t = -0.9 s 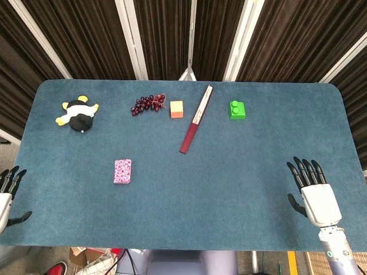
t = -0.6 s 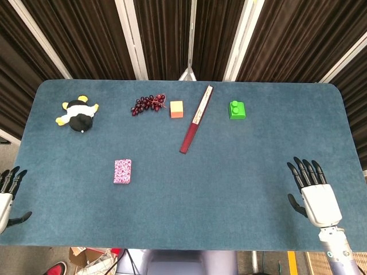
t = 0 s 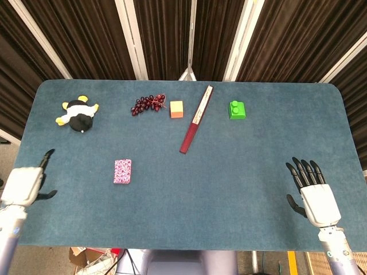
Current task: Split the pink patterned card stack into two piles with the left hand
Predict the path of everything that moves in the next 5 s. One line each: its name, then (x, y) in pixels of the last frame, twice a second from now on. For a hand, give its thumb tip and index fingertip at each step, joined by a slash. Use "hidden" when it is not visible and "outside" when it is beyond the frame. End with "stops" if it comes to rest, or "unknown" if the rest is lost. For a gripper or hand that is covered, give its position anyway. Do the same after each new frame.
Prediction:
pink patterned card pile: (122, 171) (122, 171) (122, 171) (122, 171) (129, 172) (126, 194) (126, 201) stops
left robot hand: (56, 191)/(54, 150) (94, 188)/(96, 153) (116, 186)/(119, 156) (122, 187)/(124, 158) (127, 187)/(131, 159) (122, 208)/(131, 180) (120, 212)/(132, 178) (117, 201)/(126, 166) (120, 189)/(125, 158) (123, 187)/(126, 159) (125, 185)/(129, 158)

